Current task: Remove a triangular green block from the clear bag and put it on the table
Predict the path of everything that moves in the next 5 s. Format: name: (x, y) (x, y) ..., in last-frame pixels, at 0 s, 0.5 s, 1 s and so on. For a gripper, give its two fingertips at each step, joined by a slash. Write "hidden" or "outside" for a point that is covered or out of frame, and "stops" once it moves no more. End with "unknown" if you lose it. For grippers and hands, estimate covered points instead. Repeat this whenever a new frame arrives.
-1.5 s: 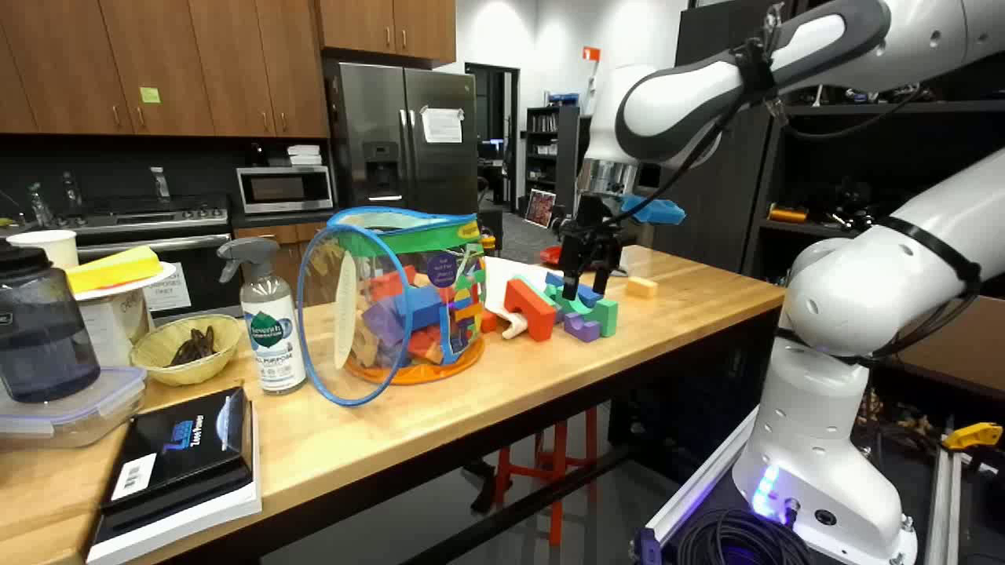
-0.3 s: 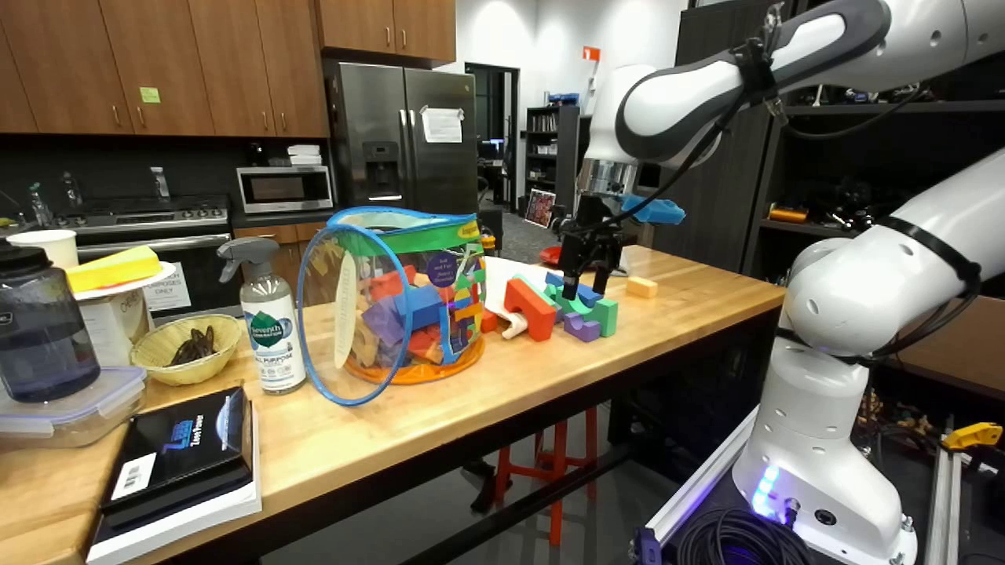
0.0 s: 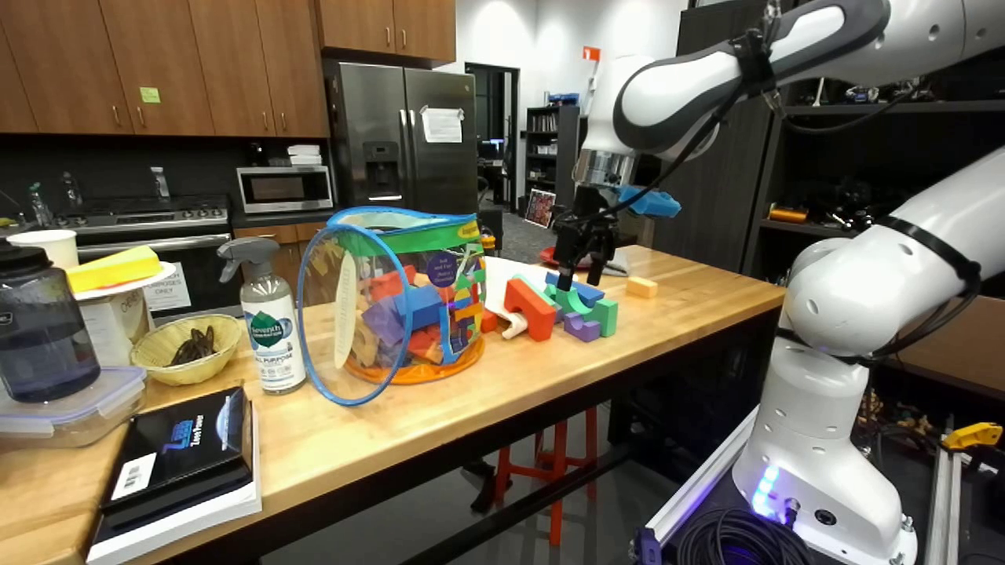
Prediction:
gripper: (590, 287)/(564, 292) (568, 257)/(543, 258) (532, 227)/(508, 226) (494, 200)/(476, 202) (450, 194)/(436, 197) (403, 206)/(392, 211) (393, 235)/(383, 242) (409, 253)/(402, 262) (431, 260)/(423, 268) (439, 259)/(430, 268) (429, 254)/(419, 266)

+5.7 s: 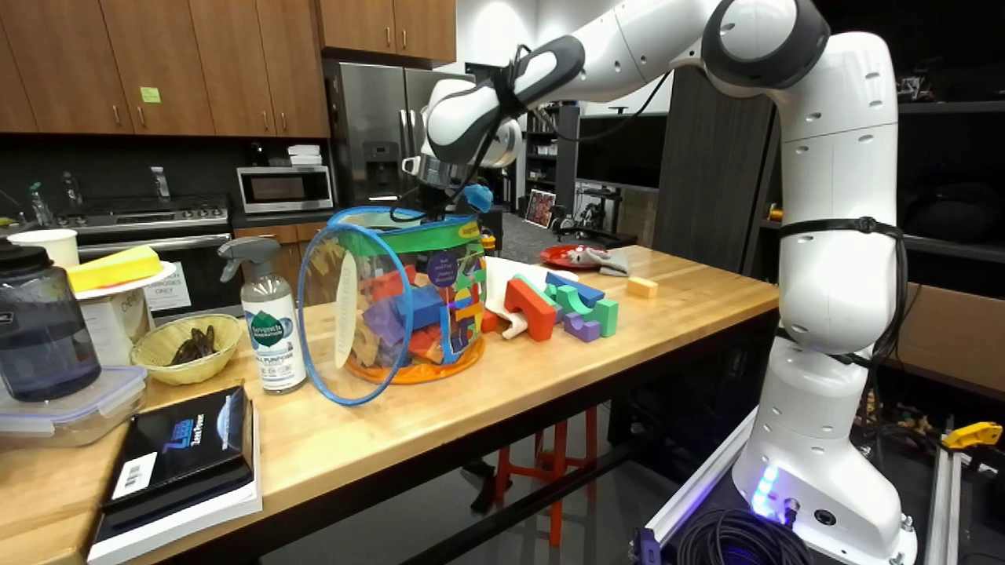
gripper: (429, 260)/(422, 272) (429, 259)/(422, 272) (414, 256)/(407, 268) (386, 263)/(379, 276) (372, 273)/(365, 285) (372, 274)/(366, 286) (387, 284)/(380, 296) (408, 282)/(401, 294) (416, 277)/(409, 289) (416, 288)/(409, 299) (415, 291)/(409, 303)

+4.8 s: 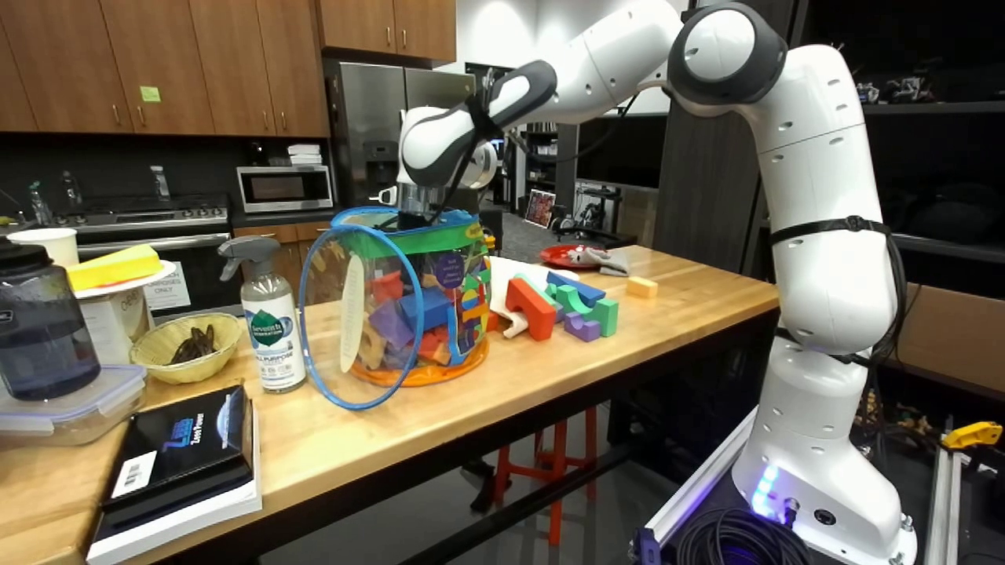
green triangular block: hidden hidden hidden (411, 292) (411, 276) (407, 254) (404, 233) (410, 212) (419, 192) (446, 177) (493, 172)
gripper: (415, 291)/(409, 303) (414, 297)/(409, 305) (409, 298)/(407, 302) (405, 291)/(404, 291) (399, 274)/(399, 274) (391, 252)/(391, 252) (388, 227)/(387, 227) (388, 200)/(387, 200) (396, 179)/(395, 179) (430, 165)/(430, 165) (483, 161)/(483, 161)

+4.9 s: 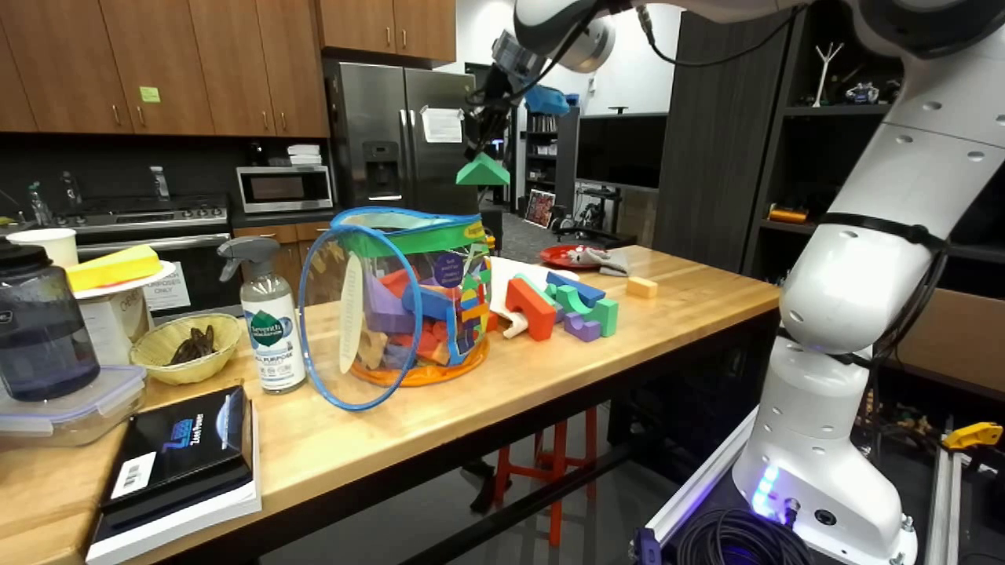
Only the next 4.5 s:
green triangular block: (482, 171) (525, 175) (539, 183) (542, 191) (541, 198) (533, 216) (529, 240) (532, 256) (532, 267) (532, 275)
gripper: (469, 160)/(469, 160) (514, 164)/(514, 164) (532, 175)/(531, 175) (534, 176)/(534, 176) (534, 185)/(533, 185) (523, 202)/(523, 202) (519, 229)/(519, 229) (520, 246)/(520, 246) (522, 257)/(521, 258) (524, 258)/(519, 260)

